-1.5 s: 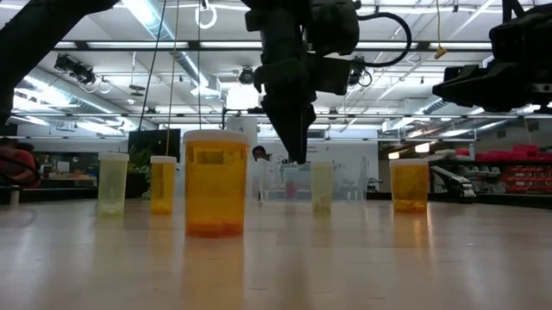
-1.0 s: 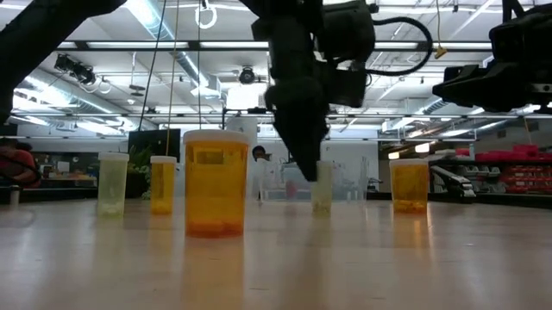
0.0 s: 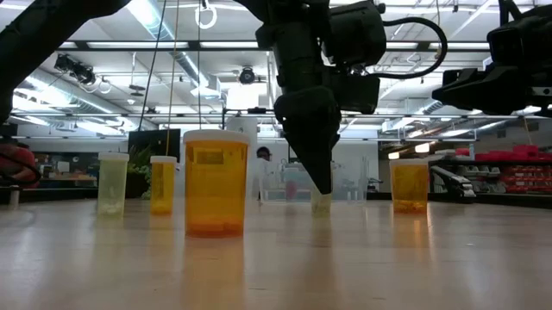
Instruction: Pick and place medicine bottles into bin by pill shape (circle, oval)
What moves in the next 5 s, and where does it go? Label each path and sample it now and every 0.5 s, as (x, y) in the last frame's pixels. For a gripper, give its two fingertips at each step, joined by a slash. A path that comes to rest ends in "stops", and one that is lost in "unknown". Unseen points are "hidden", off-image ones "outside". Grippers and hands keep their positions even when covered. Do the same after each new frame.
pale translucent pill bottle: (321, 188) (323, 169) (325, 150) (327, 131) (330, 171) (330, 182) stops
robot's left gripper: (328, 192)/(327, 193) (327, 192)/(327, 193) (330, 155)/(330, 154) (333, 136)/(335, 136) (332, 172)/(336, 173) (331, 186)/(335, 187) (329, 181)/(335, 182) (333, 147)/(338, 148) (359, 141)/(362, 137) (390, 149)/(398, 146) (424, 153)/(437, 148)

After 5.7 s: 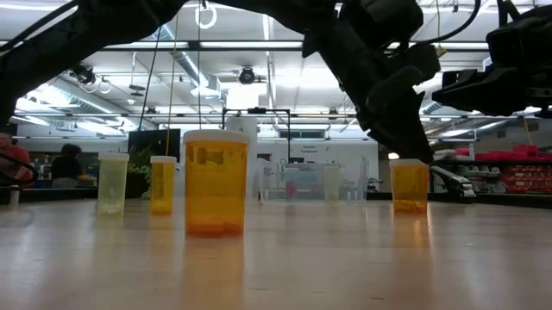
wide amber pill bottle: (410, 186) (410, 186) (410, 186) (410, 186) (369, 167) (321, 151) (273, 137) (222, 132) (214, 142) hidden hidden
robot's left gripper: (416, 161)/(429, 160) (408, 166)/(418, 165) (406, 171)/(416, 171) (406, 171)/(414, 171) (370, 154)/(374, 154) (288, 150)/(285, 148) (266, 132)/(265, 130) (227, 118)/(226, 120) (217, 130)/(220, 133) (224, 152)/(231, 152) (222, 172)/(230, 171)

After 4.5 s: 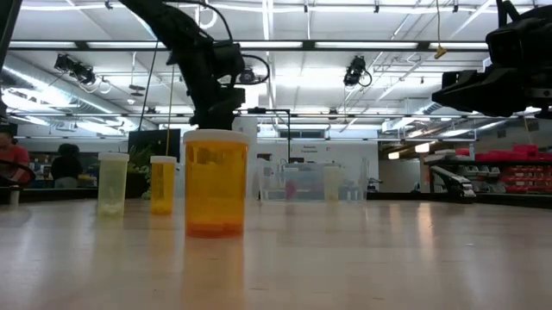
robot's left gripper: (224, 152)/(231, 152) (222, 172)/(230, 171) (225, 172)/(233, 171) (224, 172)/(233, 171) (225, 171)/(234, 171) (222, 172)/(232, 172) (224, 148)/(233, 147) (208, 148)/(213, 141) (189, 142)/(196, 130) (140, 137)/(147, 124) (96, 131)/(106, 124)

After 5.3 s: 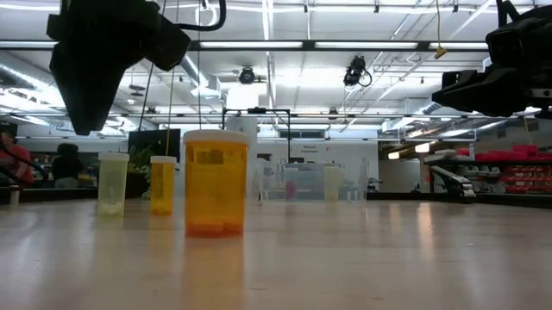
pale translucent pill bottle: (112, 184) (112, 184) (112, 184) (112, 184) (112, 184) (112, 184) (112, 184) (112, 184) (113, 184) (113, 184) (129, 170)
robot's left gripper: (83, 134)/(95, 131) (96, 158)/(101, 163) (86, 155)/(86, 160) (26, 194)/(17, 207) (66, 163)/(66, 164) (45, 181)/(39, 189) (60, 177)/(64, 169) (86, 179)/(89, 172) (105, 181)/(110, 178) (115, 179)/(118, 177) (118, 176)/(119, 173)

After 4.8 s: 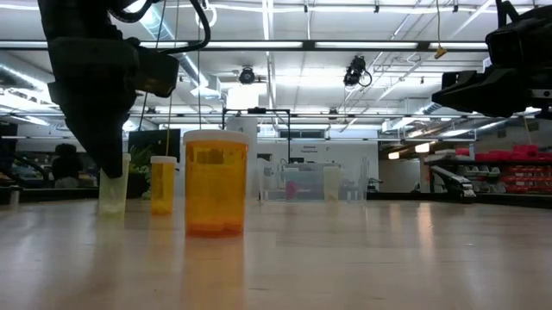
pale translucent pill bottle: (114, 184) (152, 149) (213, 138) (255, 124) (278, 120) (302, 139) (308, 167) (306, 180) stops
robot's left gripper: (116, 179)/(117, 177) (153, 145)/(156, 139) (222, 132)/(228, 126) (262, 124)/(268, 119) (274, 118)/(281, 113) (308, 140)/(315, 137) (311, 169)/(317, 169) (303, 179)/(309, 179) (304, 180)/(311, 180) (300, 175)/(310, 176) (297, 156)/(303, 157)

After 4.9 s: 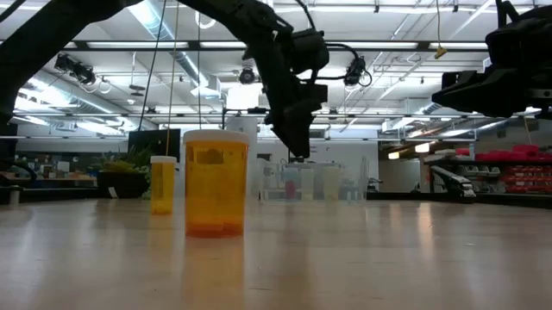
slim amber pill bottle: (162, 185) (162, 185) (162, 185) (162, 185) (162, 185) (162, 185) (161, 185) hidden (286, 134) (303, 130) (309, 140)
robot's left gripper: (300, 157)/(308, 158) (267, 159)/(267, 158) (219, 158)/(215, 158) (202, 152)/(206, 147) (194, 154)/(198, 151) (174, 179)/(176, 179) (168, 180)/(168, 180) (192, 167)/(194, 165) (263, 148)/(267, 145) (302, 122)/(309, 118) (308, 146)/(314, 143)

